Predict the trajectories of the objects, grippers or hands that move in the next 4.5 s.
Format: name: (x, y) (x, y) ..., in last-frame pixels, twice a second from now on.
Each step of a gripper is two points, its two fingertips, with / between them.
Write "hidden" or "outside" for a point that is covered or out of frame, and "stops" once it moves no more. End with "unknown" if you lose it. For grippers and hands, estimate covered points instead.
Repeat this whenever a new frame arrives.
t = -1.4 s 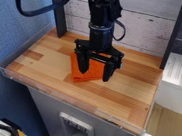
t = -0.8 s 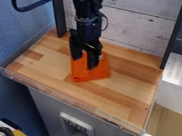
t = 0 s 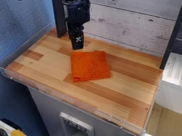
orange folded cloth: (90, 66) (90, 66) (90, 66) (90, 66) (90, 66) (96, 66) (107, 65) (113, 63) (117, 61) (120, 59)
black robot gripper: (74, 42)/(78, 49) (66, 40)/(68, 46) (64, 45)/(65, 51) (62, 53)/(63, 58) (61, 60)/(62, 65) (68, 66)/(69, 70) (80, 71)/(83, 74) (87, 69)/(93, 71) (91, 62)/(100, 65) (94, 57)/(106, 60)

